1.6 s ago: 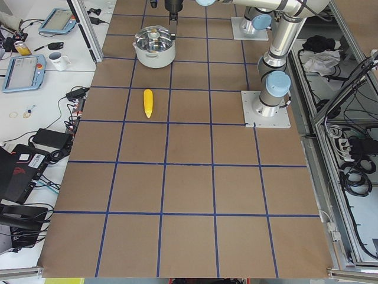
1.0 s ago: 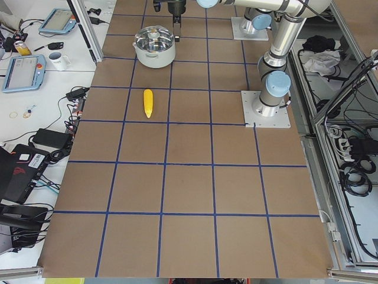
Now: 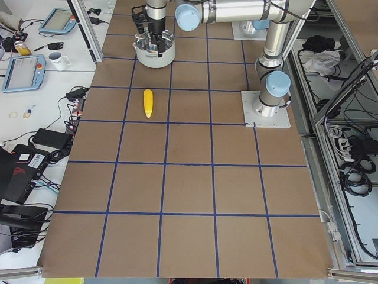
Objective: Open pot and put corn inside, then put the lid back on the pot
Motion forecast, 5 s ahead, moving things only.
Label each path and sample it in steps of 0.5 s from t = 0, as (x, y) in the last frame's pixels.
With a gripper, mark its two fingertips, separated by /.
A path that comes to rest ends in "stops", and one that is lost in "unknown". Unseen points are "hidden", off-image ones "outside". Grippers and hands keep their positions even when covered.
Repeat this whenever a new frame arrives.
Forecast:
robot's left gripper: (160, 57)/(153, 45) (151, 69)/(138, 59) (153, 77)/(139, 69) (153, 80)/(137, 75) (154, 83)/(137, 79) (154, 83)/(137, 81) (154, 93)/(139, 95) (155, 100)/(140, 102) (157, 103)/(143, 106) stops
robot's right gripper: outside outside (155, 21)/(157, 12) (154, 35)/(156, 26) (153, 37)/(156, 28) (152, 38)/(155, 30) (152, 37)/(154, 31) stops

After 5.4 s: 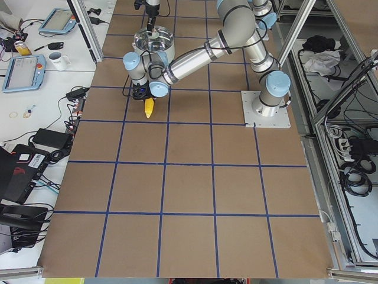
yellow corn cob: (149, 102) (150, 93) (150, 72) (150, 47) (149, 35) (150, 35) (153, 37) (154, 38) (154, 42) (155, 45) (155, 46)
glass pot lid: (154, 38) (157, 22) hidden hidden hidden hidden hidden hidden hidden hidden hidden
robot's left gripper: (155, 101)/(145, 103) (154, 94)/(147, 95) (154, 72)/(147, 72) (151, 45)/(145, 45) (153, 33)/(147, 33) (152, 36)/(147, 36) (156, 37)/(151, 37) (157, 38)/(151, 38) (159, 37)/(149, 38) (160, 33)/(146, 33) (161, 22)/(146, 18)
robot's right gripper: (149, 35)/(151, 30) (151, 20)/(153, 16) outside outside outside outside outside outside outside outside outside

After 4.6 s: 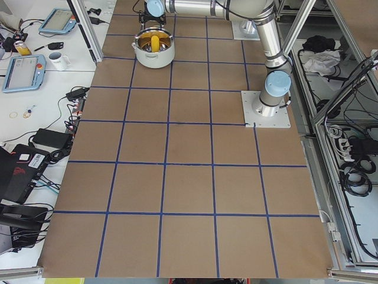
glass pot lid: hidden hidden (158, 19) (157, 26) (155, 37) stops
robot's left gripper: (160, 30)/(145, 30) (162, 22)/(146, 18) (165, 33)/(149, 26) (167, 43)/(152, 34) (170, 46)/(158, 36) (170, 46)/(160, 36) (169, 46)/(162, 35) (169, 44)/(163, 33) (169, 42)/(165, 31) (170, 39)/(167, 26) (174, 39)/(170, 27)
robot's right gripper: outside outside (158, 1)/outside (154, 26)/(155, 22) (152, 33)/(153, 28) stops

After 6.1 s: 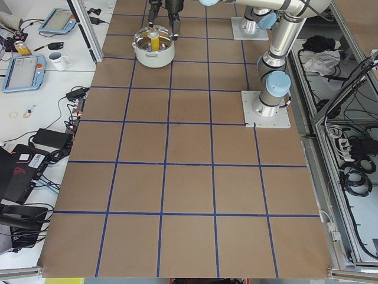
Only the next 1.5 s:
robot's right gripper: (151, 27)/(155, 19) (167, 4)/outside outside outside

